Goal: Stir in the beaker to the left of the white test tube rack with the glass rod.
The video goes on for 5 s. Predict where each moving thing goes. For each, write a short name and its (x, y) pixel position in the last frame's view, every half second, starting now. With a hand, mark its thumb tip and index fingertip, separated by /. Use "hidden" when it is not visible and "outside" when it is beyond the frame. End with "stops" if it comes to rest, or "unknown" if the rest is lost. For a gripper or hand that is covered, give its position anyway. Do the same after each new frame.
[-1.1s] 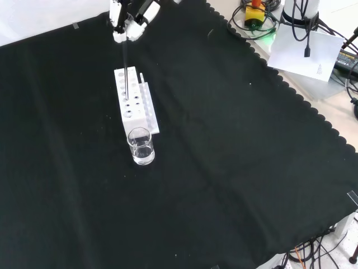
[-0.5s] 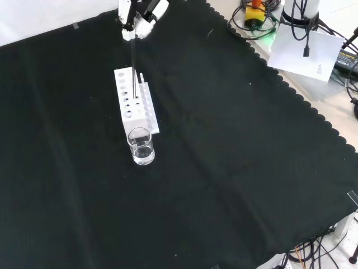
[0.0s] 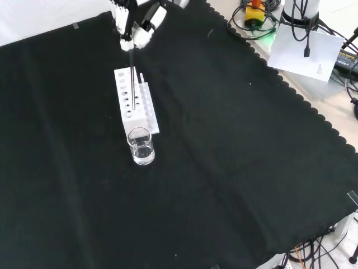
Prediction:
glass rod: (132, 75) (136, 92) (136, 103) (136, 113) (138, 119) (142, 122) (145, 124) (140, 126) (138, 125) (140, 125) (136, 126)
white five-fingered robot hand: (138, 44)/(128, 48) (140, 61)/(131, 64) (140, 73)/(131, 78) (139, 85)/(130, 90) (141, 93)/(132, 98) (144, 97)/(135, 102) (147, 100)/(138, 105) (142, 102)/(133, 108) (139, 100)/(130, 105) (142, 101)/(133, 106) (136, 101)/(128, 106)

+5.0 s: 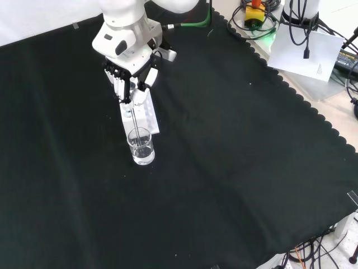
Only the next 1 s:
glass rod: (136, 126) (142, 122) (137, 130)
white five-fingered robot hand: (136, 101)/(128, 106) (144, 96)/(135, 102) (139, 107)/(130, 113)

